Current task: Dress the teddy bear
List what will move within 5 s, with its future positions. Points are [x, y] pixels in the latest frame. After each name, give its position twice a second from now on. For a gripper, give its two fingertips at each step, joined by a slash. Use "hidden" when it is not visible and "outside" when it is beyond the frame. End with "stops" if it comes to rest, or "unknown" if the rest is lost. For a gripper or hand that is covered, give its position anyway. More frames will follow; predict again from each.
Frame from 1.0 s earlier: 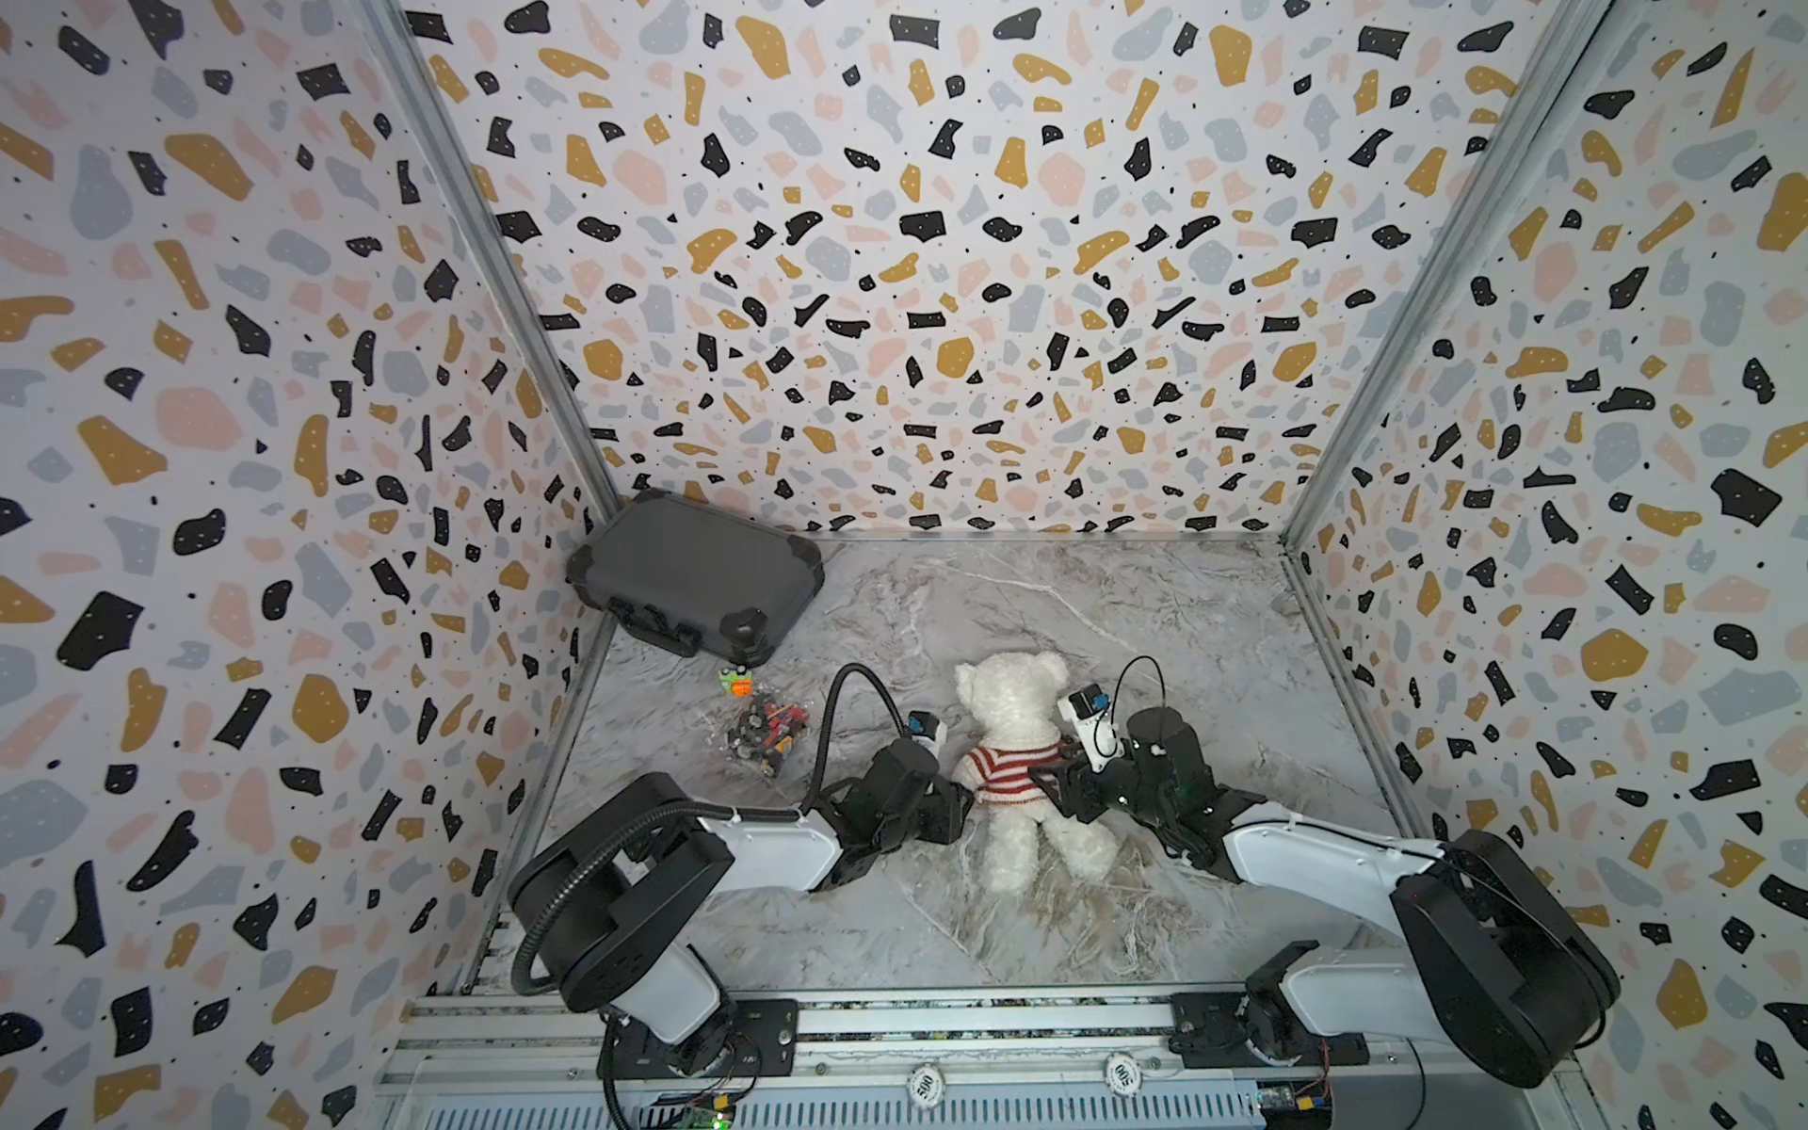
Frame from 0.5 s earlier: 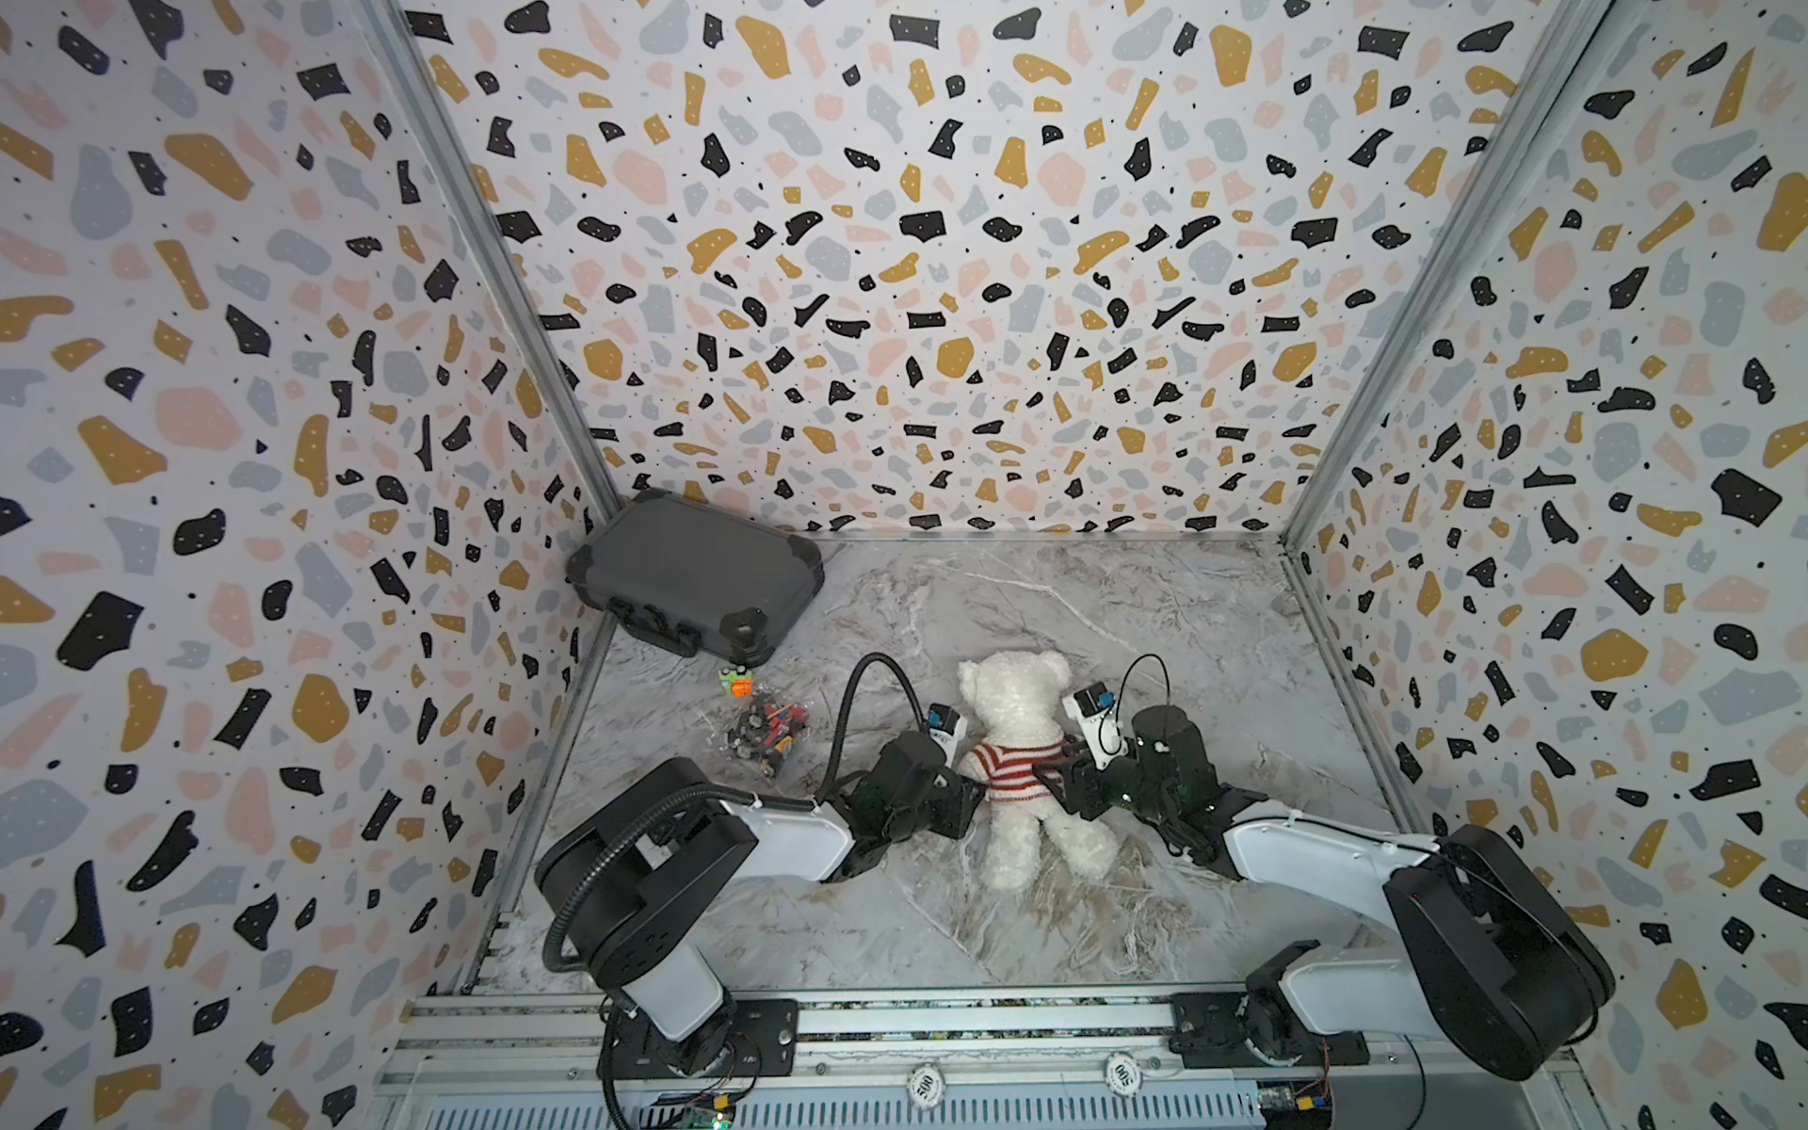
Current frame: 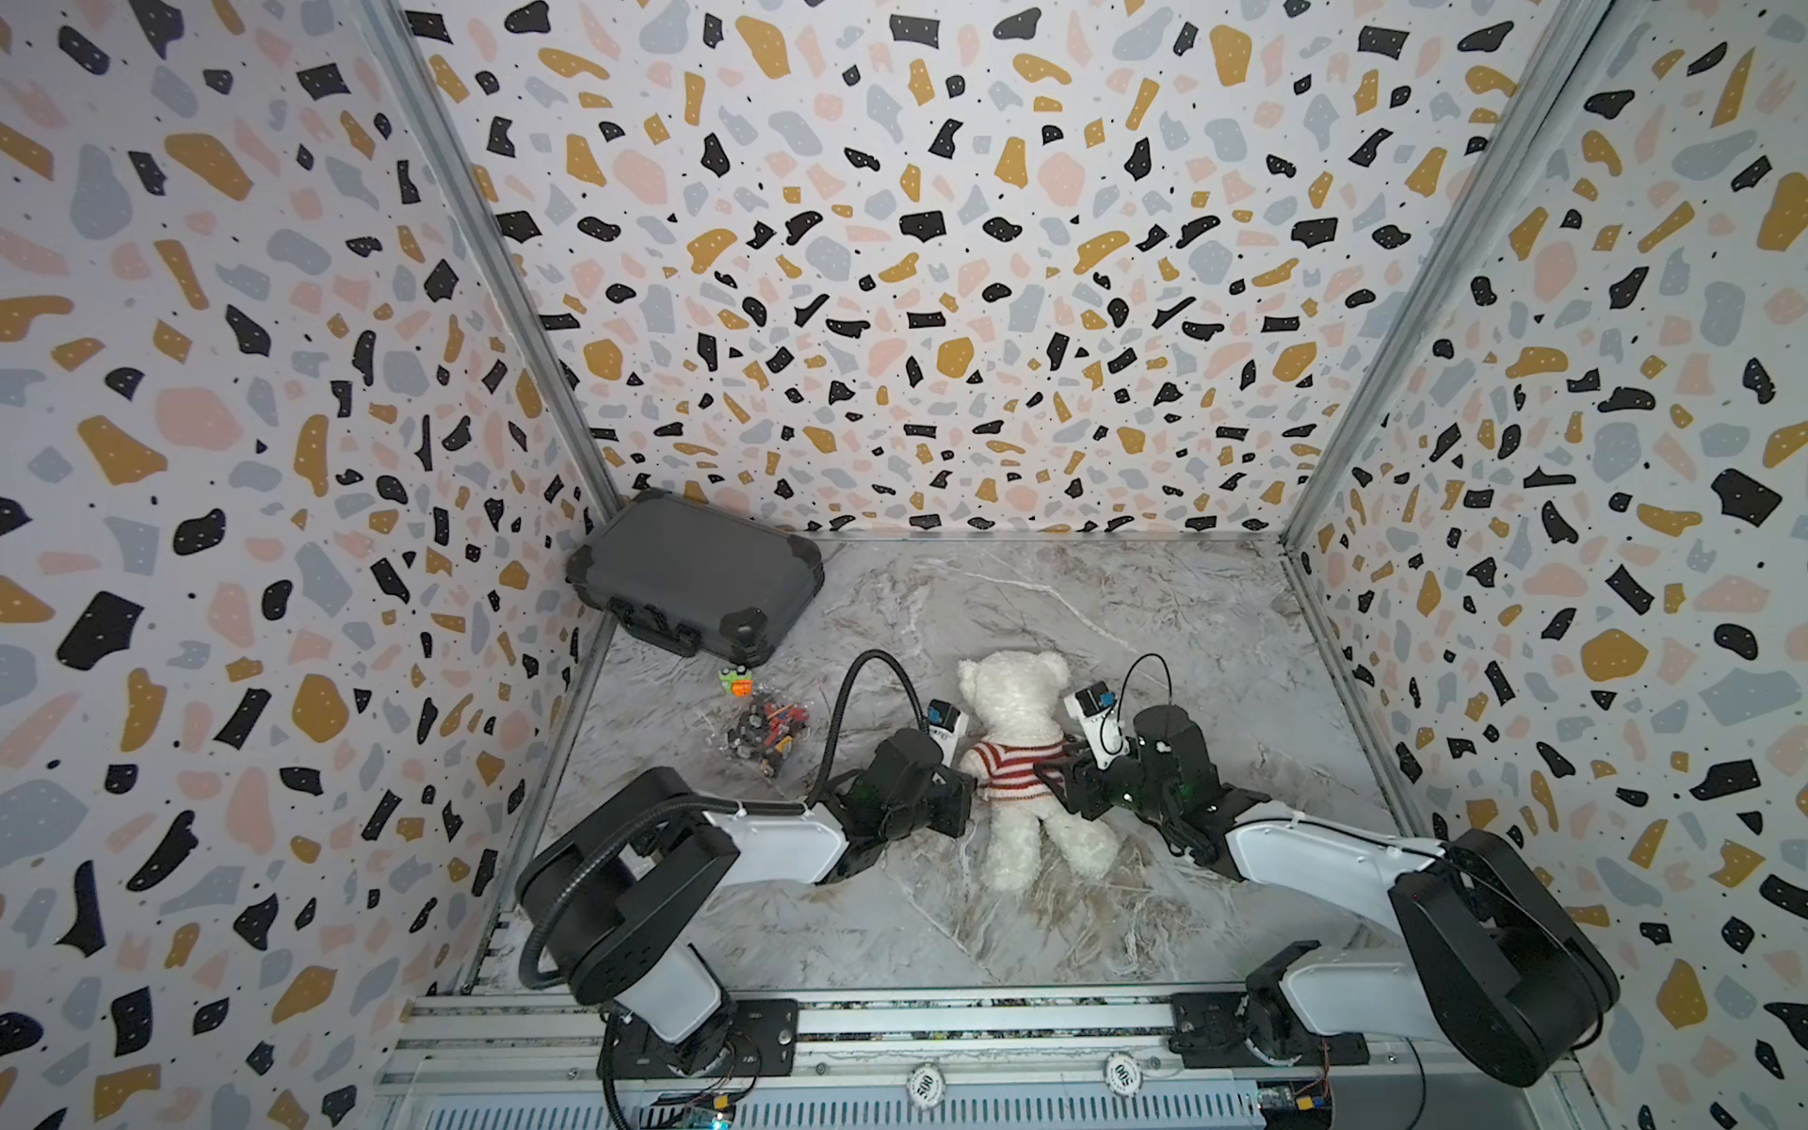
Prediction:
white teddy bear: [1028, 766] [1003, 773] [978, 780] [963, 788] [997, 796] [1021, 802] [1037, 811] stops
red and white striped sweater: [1023, 768] [1003, 777] [984, 787] [977, 794] [1011, 794] [1031, 794] [1045, 794] stops
robot's left gripper: [976, 786]/[976, 786] [959, 786]/[960, 787] [933, 784]/[935, 785] [970, 773]/[971, 774] [1029, 793]/[1046, 800] [1017, 772]/[1049, 784] [991, 764]/[1019, 773] [1012, 784]/[1030, 791] [1014, 816]/[1030, 822] stops
robot's right gripper: [1037, 767]/[1064, 751] [1031, 770]/[1063, 746] [984, 823]/[1011, 796] [1002, 821]/[1029, 800] [1060, 765]/[1094, 747] [1057, 774]/[1097, 749] [1063, 779]/[1085, 764] [1063, 786]/[1072, 779] [1054, 808]/[1062, 801] [1053, 791]/[1060, 785] [1047, 805]/[1053, 800]

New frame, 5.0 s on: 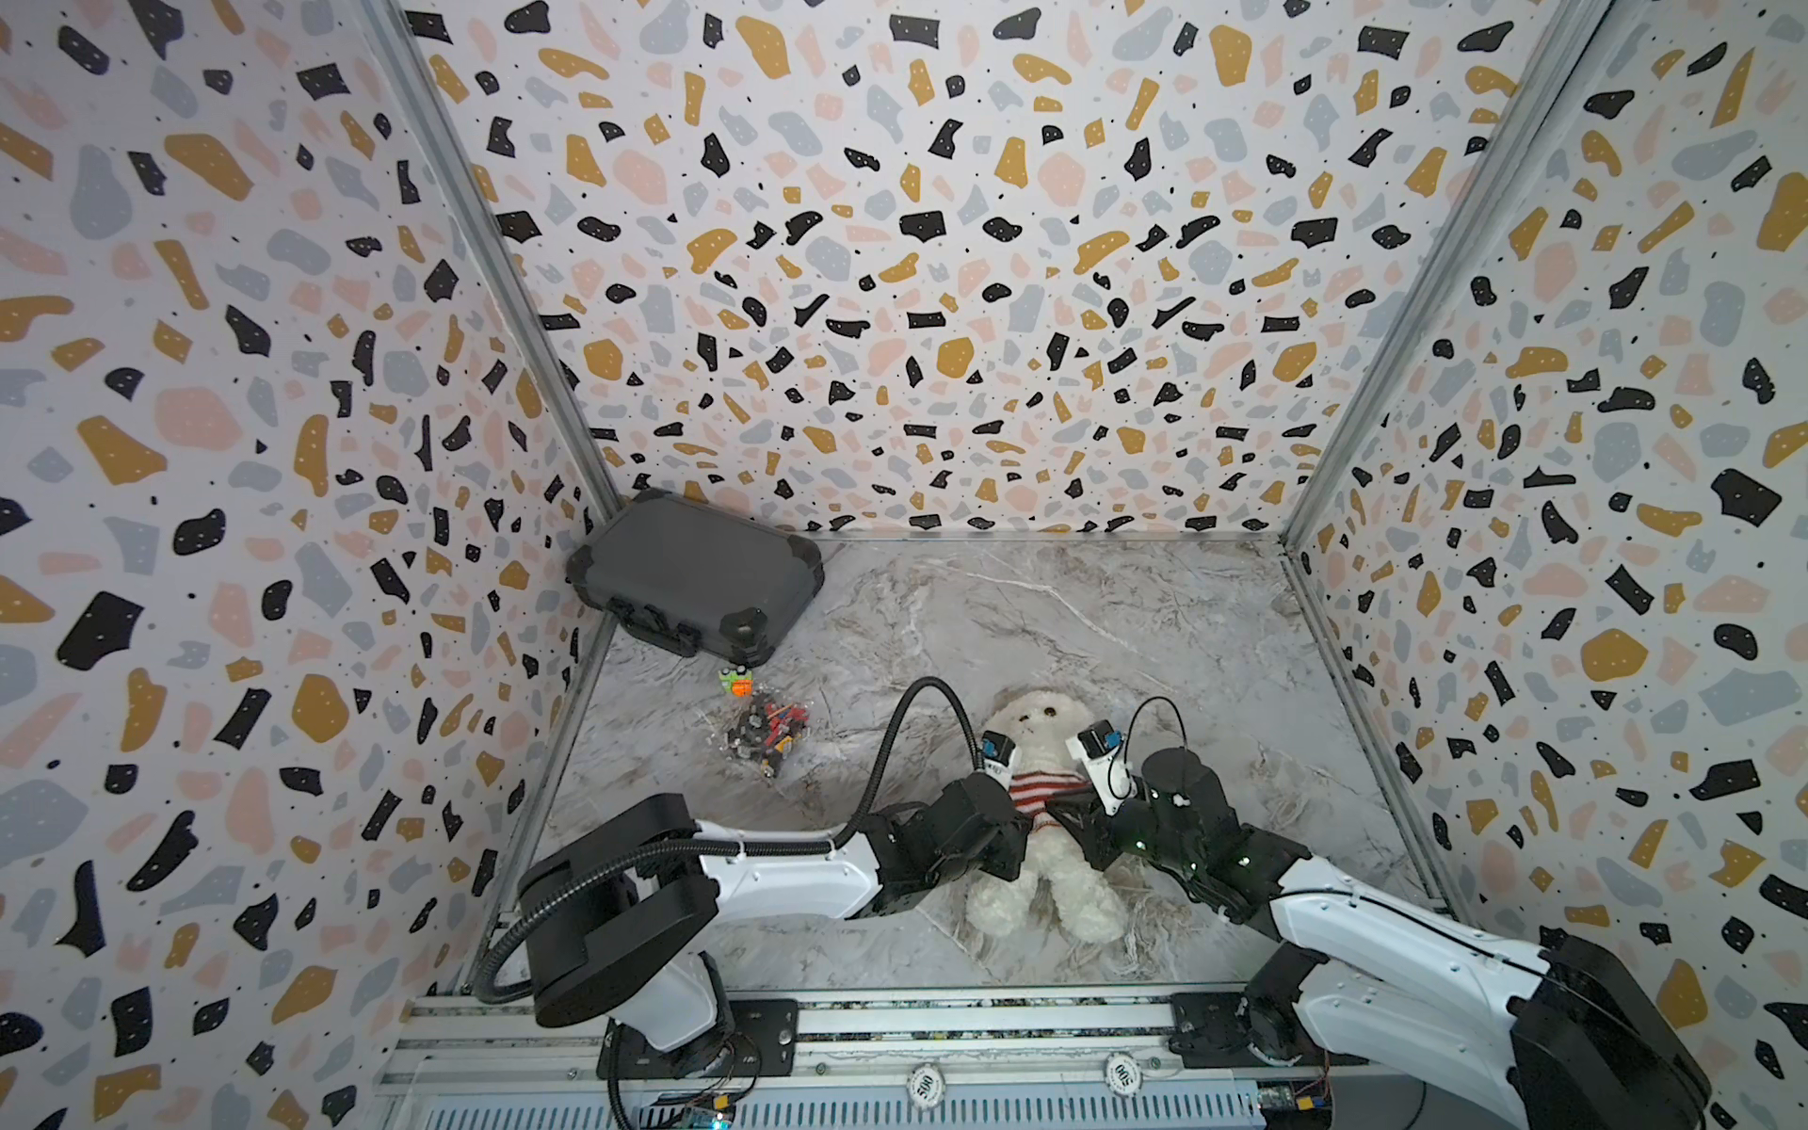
robot's left gripper: [1017, 819]/[1032, 825] [1014, 821]/[1030, 827] [1008, 797]/[1032, 806] [904, 743]/[957, 750] [785, 730]/[862, 719] [719, 728]/[794, 702] [685, 720]/[762, 694] stops
robot's right gripper: [1047, 805]/[1053, 800] [1051, 815]/[1059, 810] [1044, 797]/[1071, 779] [1084, 745]/[1126, 725] [1130, 707]/[1187, 696] [1158, 690]/[1225, 689] [1183, 685]/[1250, 693] [1185, 679]/[1254, 685] [1184, 713]/[1254, 716] [1178, 691]/[1249, 693] [1178, 693]/[1249, 696]

